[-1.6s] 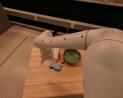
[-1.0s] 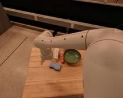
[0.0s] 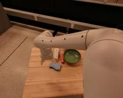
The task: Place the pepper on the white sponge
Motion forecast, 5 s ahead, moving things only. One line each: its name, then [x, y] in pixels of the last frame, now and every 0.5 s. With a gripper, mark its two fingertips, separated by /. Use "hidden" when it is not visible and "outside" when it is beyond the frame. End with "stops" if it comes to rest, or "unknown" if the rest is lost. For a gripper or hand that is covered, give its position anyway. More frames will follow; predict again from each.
robot's right gripper: [42, 65]/[54, 63] [42, 65]/[54, 63] [53, 59]/[65, 58] [54, 58]/[66, 57] [50, 57]/[62, 55] [57, 60]/[67, 58] [60, 61]/[70, 59] [60, 60]/[70, 58] [57, 58]/[67, 55] [53, 58]/[61, 54] [50, 60]/[58, 56]

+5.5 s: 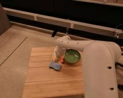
red pepper: [62, 59] [62, 59] [62, 59] [63, 59] [64, 59] [65, 59] [65, 59] [65, 59] [65, 59] [65, 59] [64, 59]
green bowl: [72, 56] [72, 56] [72, 56] [73, 56] [73, 56] [74, 56] [75, 56] [77, 54] [80, 53] stops
robot's right gripper: [53, 61]/[61, 58] [52, 63]/[60, 60] [52, 63]/[59, 60] [53, 63]/[61, 60] [56, 63]/[64, 60] [57, 63]/[65, 60] [57, 64]/[66, 61] [62, 63]/[70, 60] [62, 61]/[70, 58] [60, 61]/[66, 58] [61, 60]/[63, 60]

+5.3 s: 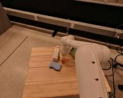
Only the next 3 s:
red pepper: [63, 59] [58, 57] [56, 58] [56, 62] [55, 62] [51, 69] [45, 72]
robot's right gripper: [61, 60]/[62, 59] [56, 57]/[57, 56] [49, 60]/[50, 59] [52, 65]/[56, 63] [49, 65]/[58, 61] [45, 66]/[56, 61] [45, 66]/[56, 61]

